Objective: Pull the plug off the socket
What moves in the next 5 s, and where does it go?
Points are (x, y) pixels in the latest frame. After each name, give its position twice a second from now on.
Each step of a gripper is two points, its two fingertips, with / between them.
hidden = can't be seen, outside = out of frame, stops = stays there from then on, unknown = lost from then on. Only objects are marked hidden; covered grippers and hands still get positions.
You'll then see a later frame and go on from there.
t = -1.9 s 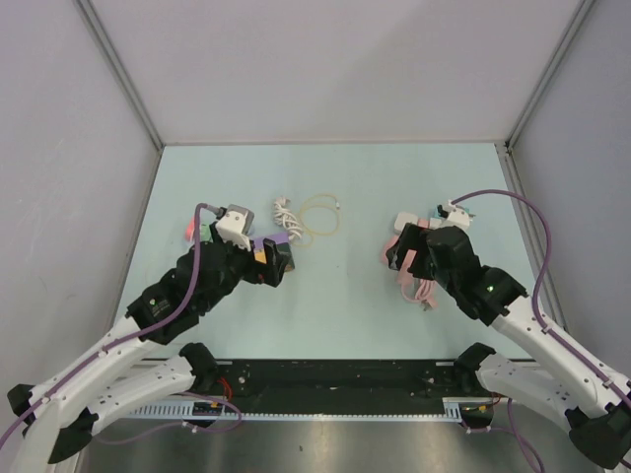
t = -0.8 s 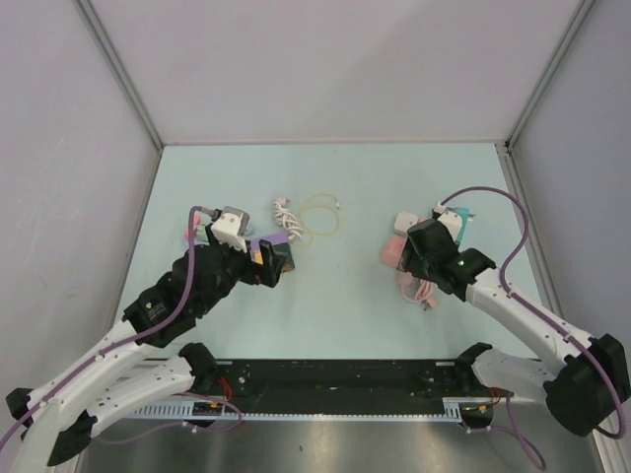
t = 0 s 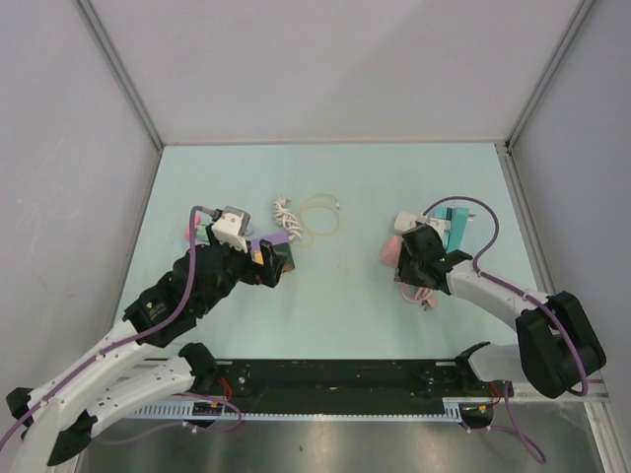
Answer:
pink power strip: (411, 252) (387, 260) (366, 277) (364, 283) (363, 284) (363, 285) (364, 284) (367, 282) (373, 284) stops
pink cube adapter: (394, 251) (372, 264) (353, 283) (351, 289) (351, 290) (351, 291) (351, 290) (354, 287) (359, 287) stops
white square charger: (406, 223) (372, 233) (349, 249) (347, 253) (347, 255) (347, 255) (350, 254) (358, 251) (366, 250) (367, 250) (372, 247)
robot's left gripper: (251, 243)/(286, 253) (258, 246)/(292, 256) (296, 269)/(326, 273) (329, 282)/(358, 284) (341, 284)/(361, 284) (341, 282)/(363, 283) (342, 281)/(363, 283) (346, 278)/(367, 281) (353, 277)/(373, 280) (356, 289)/(376, 291) (357, 286)/(376, 286)
robot's right gripper: (398, 276)/(412, 278) (385, 287)/(393, 287) (368, 306)/(374, 307) (366, 311)/(371, 312) (365, 314)/(370, 315) (360, 314)/(367, 315) (360, 313)/(366, 315) (361, 312)/(366, 315) (364, 312)/(370, 315) stops

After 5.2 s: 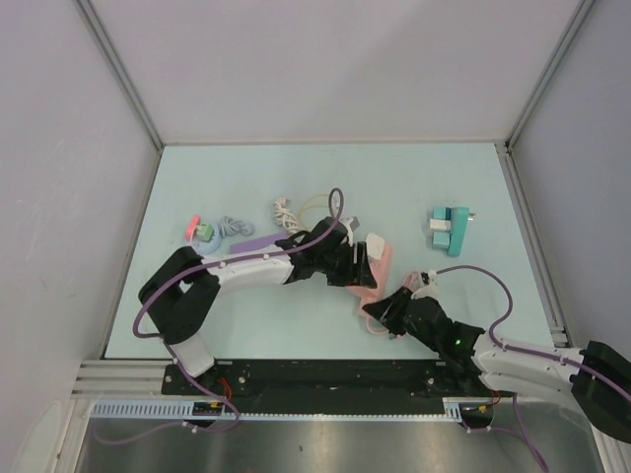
pink power strip: (376, 281) (370, 281) (364, 281) (359, 280) (361, 281) (368, 282) (372, 284) (374, 286) (374, 286) (368, 289) (365, 291)
pink cube adapter: (362, 282) (356, 281) (349, 283) (342, 280) (338, 271) (327, 249) (344, 216) (361, 213) stops
white square charger: (374, 246) (367, 247) (360, 248) (355, 246) (358, 247) (364, 250) (367, 252) (368, 253) (367, 254) (359, 258) (354, 260)
robot's left gripper: (356, 284)/(374, 284) (349, 283)/(367, 283) (345, 283)/(363, 283) (335, 284)/(353, 282) (330, 272)/(349, 274) (310, 253)/(329, 251) (336, 218)/(353, 216) (356, 218)/(372, 215) (344, 208)/(370, 206) (328, 242)/(352, 242) (337, 258)/(359, 257)
robot's right gripper: (366, 308)/(371, 312) (361, 307)/(365, 311) (358, 308)/(363, 312) (352, 308)/(356, 312) (352, 306)/(357, 310) (359, 309)/(364, 312) (364, 312)/(369, 315) (367, 313)/(372, 316) (367, 314)/(373, 317) (364, 319)/(369, 321) (361, 321)/(367, 323)

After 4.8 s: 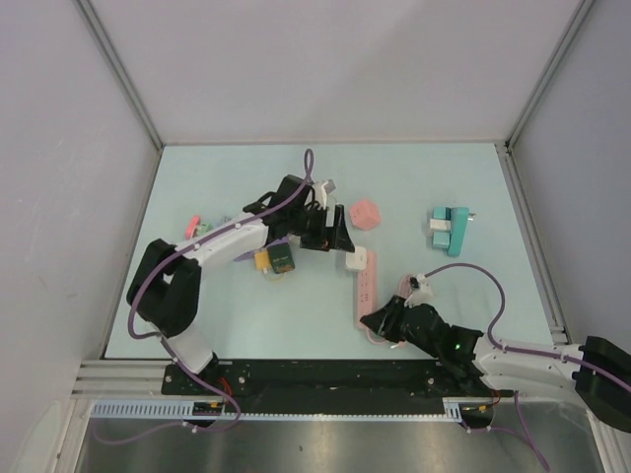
white square charger: (356, 259) (352, 261) (352, 260) (353, 260) (354, 260) (353, 260) (353, 260) (349, 260) (345, 259) (346, 256) (337, 260)
robot's left gripper: (331, 249)/(354, 250) (341, 262)/(360, 260) (349, 261)/(357, 260) (351, 263)/(354, 262) (351, 265)/(354, 264) (350, 264)/(353, 264) (349, 263)/(352, 262) (347, 262)/(350, 262) (341, 261)/(345, 260) (343, 260)/(347, 259) (335, 259)/(339, 259)
robot's right gripper: (363, 320)/(368, 322) (360, 322)/(366, 324) (360, 322)/(365, 324) (357, 307)/(370, 311) (364, 281)/(375, 285) (364, 282)/(370, 285) (365, 282)/(371, 285) (364, 283)/(370, 286) (360, 281)/(366, 284) (366, 281)/(372, 284) (368, 276)/(374, 279)

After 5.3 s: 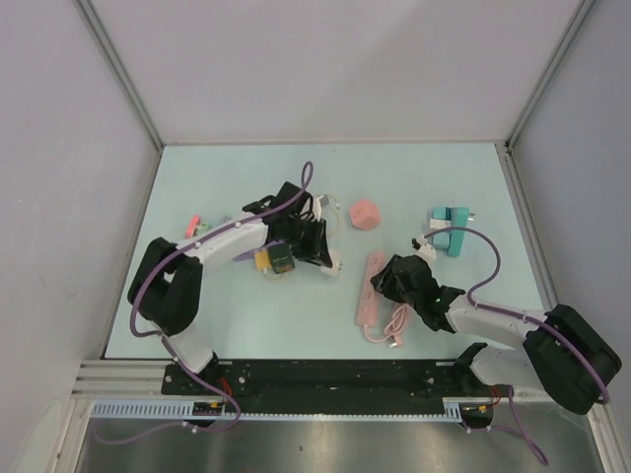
white square charger: (330, 263) (324, 287) stops
teal triangular socket: (457, 229) (457, 229) (457, 229) (457, 229) (457, 226) (456, 222) (453, 219) (438, 223) (424, 236) (424, 243) (425, 243)
small teal plug: (441, 240) (441, 240) (441, 240) (441, 240) (444, 239) (444, 234) (440, 228) (424, 231) (410, 241) stops
white cube plug: (440, 225) (440, 225) (440, 225) (440, 225) (439, 224) (437, 221) (434, 215) (418, 218) (406, 226) (414, 229) (414, 229)
robot's left gripper: (327, 266)/(331, 266) (317, 287)/(331, 288) (312, 253)/(341, 257) (300, 244)/(330, 251) (299, 244)/(330, 251) (299, 244)/(329, 251) (299, 244)/(329, 251) (299, 245)/(329, 252) (306, 236)/(335, 246) (313, 229)/(342, 239) (315, 236)/(343, 246)
robot's right gripper: (373, 280)/(382, 284) (385, 278)/(401, 284) (441, 231)/(460, 240) (462, 233)/(479, 241) (456, 219)/(472, 226) (453, 221)/(469, 228) (454, 222)/(463, 225) (435, 226)/(441, 230) (424, 242)/(428, 247) (427, 255)/(432, 263) (442, 237)/(455, 252)

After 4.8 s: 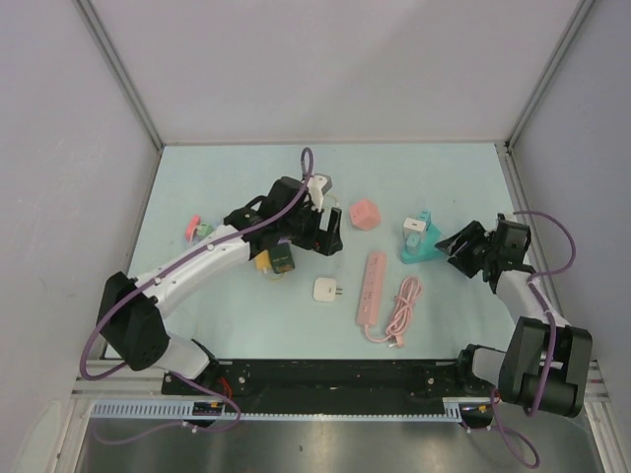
teal triangular socket: (425, 243) (425, 243) (418, 243) (413, 241) (411, 241) (409, 241) stops
small teal plug: (412, 242) (412, 242) (405, 240) (398, 237) hidden hidden hidden hidden hidden hidden hidden
white cube plug: (414, 229) (414, 229) (409, 227) (404, 225) (403, 225) (401, 225) (398, 225) (397, 225) (397, 225) (395, 225) hidden
robot's left gripper: (313, 236)/(341, 246) (339, 214)/(369, 225) (364, 230)/(391, 241) (383, 232)/(408, 243) (391, 237)/(408, 245) (396, 241)/(402, 244) (393, 240)/(400, 243) (392, 239)/(399, 241) (392, 239)/(399, 242) (391, 239)/(398, 241) (405, 225)/(412, 228)
robot's right gripper: (437, 245)/(448, 258) (444, 230)/(459, 244) (428, 238)/(437, 249) (425, 241)/(430, 247) (424, 241)/(428, 246) (423, 241)/(427, 247) (420, 241)/(424, 247) stops

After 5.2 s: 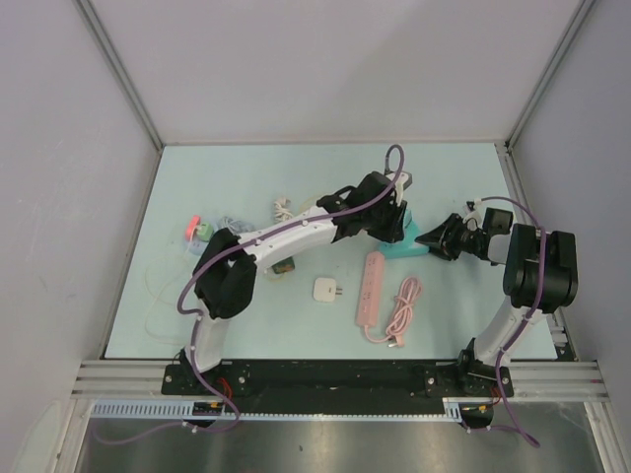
pink cube adapter: hidden (365, 215) (365, 215) (365, 215) (365, 215) (364, 215) (358, 216) (351, 218) stops
small teal plug: hidden (351, 210) (343, 236) (342, 256) (341, 262) stops
robot's left gripper: (394, 232)/(402, 236) (351, 206)/(358, 207) (340, 244)/(347, 244) (338, 256)/(348, 256) (324, 246)/(350, 248) (362, 192)/(391, 203) (375, 215)/(401, 227) (381, 214)/(405, 225) (391, 218)/(407, 225) stops

